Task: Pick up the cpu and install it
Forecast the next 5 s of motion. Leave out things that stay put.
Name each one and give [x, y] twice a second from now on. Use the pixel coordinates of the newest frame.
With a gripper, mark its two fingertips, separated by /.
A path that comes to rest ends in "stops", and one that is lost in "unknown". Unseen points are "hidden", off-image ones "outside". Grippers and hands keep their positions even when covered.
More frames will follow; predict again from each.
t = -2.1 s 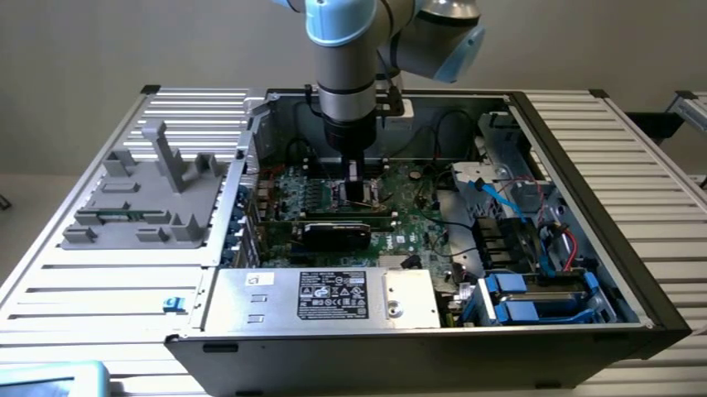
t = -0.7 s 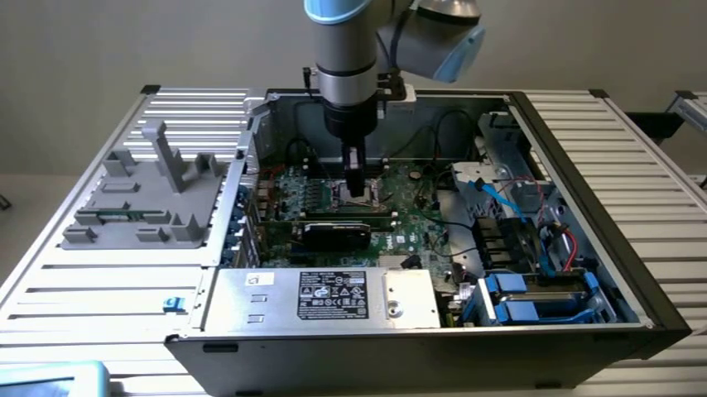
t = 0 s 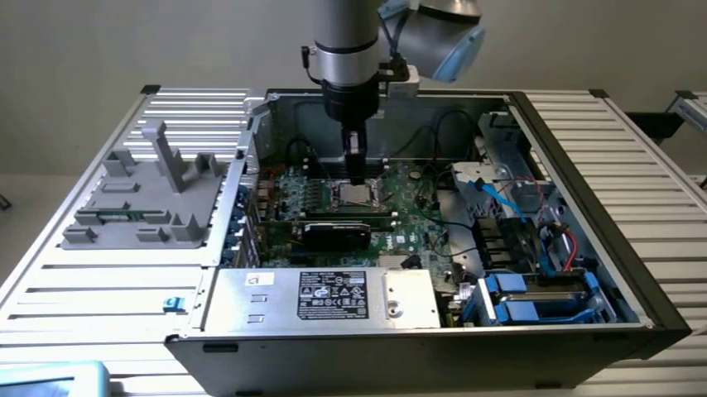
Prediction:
gripper: [357, 183]/[356, 160] [358, 175]/[357, 151] [359, 165]/[357, 141] [359, 160]/[358, 136] [360, 155]/[359, 132] [363, 153]/[361, 129] [363, 153]/[361, 129] [363, 153]/[361, 129] [363, 153]/[361, 129] [362, 150]/[361, 134] [362, 145]/[362, 140]

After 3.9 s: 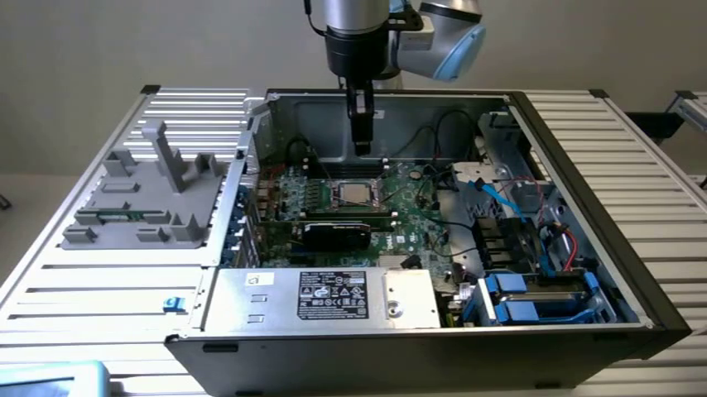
gripper: [363, 153]/[361, 129] [363, 150]/[361, 133] [362, 147]/[362, 138] [362, 143]/[362, 142] [372, 143]/[372, 142] [386, 143]/[386, 143] [396, 146]/[396, 145] [404, 150]/[404, 150] [407, 155]/[407, 154] [415, 159]/[415, 159] [419, 163]/[418, 163]

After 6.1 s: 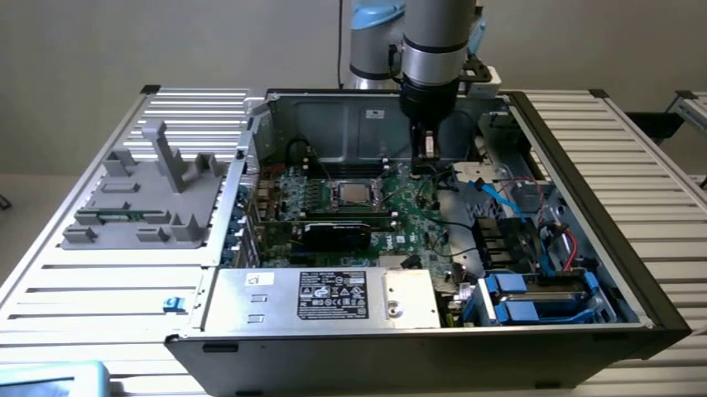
metal CPU retention plate: [378, 184] [373, 185] [369, 185] [364, 186] [360, 186] [357, 187] [357, 188] stops
thin metal socket lever: [390, 196] [383, 197] [376, 198] [370, 199] [363, 199] [360, 200] stops
gripper: [418, 172]/[418, 172] [413, 173]/[413, 172] [403, 172]/[403, 171] [393, 170]/[393, 170] [383, 170]/[383, 169] [369, 170]/[369, 170] [356, 171]/[356, 170] [347, 174]/[347, 174] [342, 177]/[342, 177] stops

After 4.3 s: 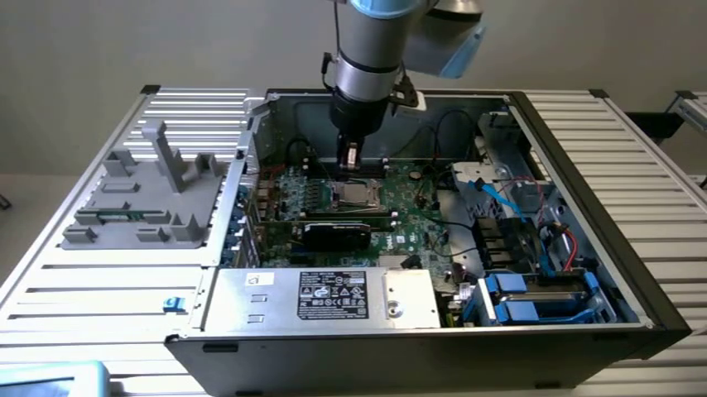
gripper: [341, 179]/[341, 179] [339, 181]/[339, 181] [338, 184]/[338, 183] [337, 186]/[337, 186] [336, 188]/[336, 188] [336, 189]/[336, 189] [335, 190]/[335, 189] [335, 190]/[335, 190] [334, 191]/[334, 190] [330, 191]/[330, 190] [328, 190]/[328, 190]

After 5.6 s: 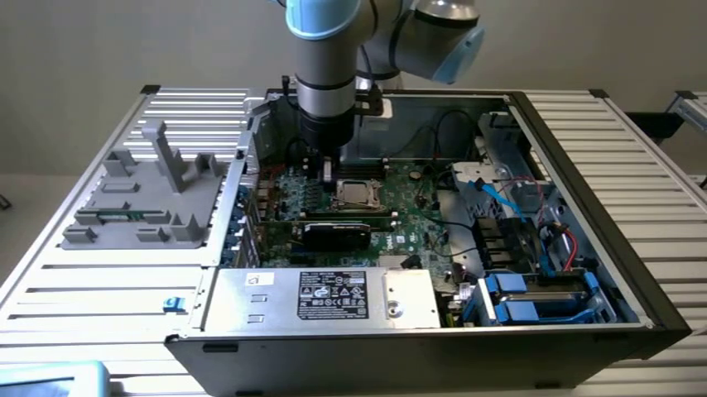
gripper: [330, 190]/[330, 189] [331, 190]/[331, 189] [332, 191]/[332, 190] [332, 191]/[332, 191] [332, 192]/[333, 191] [331, 187]/[331, 187] [330, 178]/[330, 177] [328, 168]/[328, 168] [327, 157]/[327, 157] [326, 149]/[326, 148] [326, 147]/[326, 147]

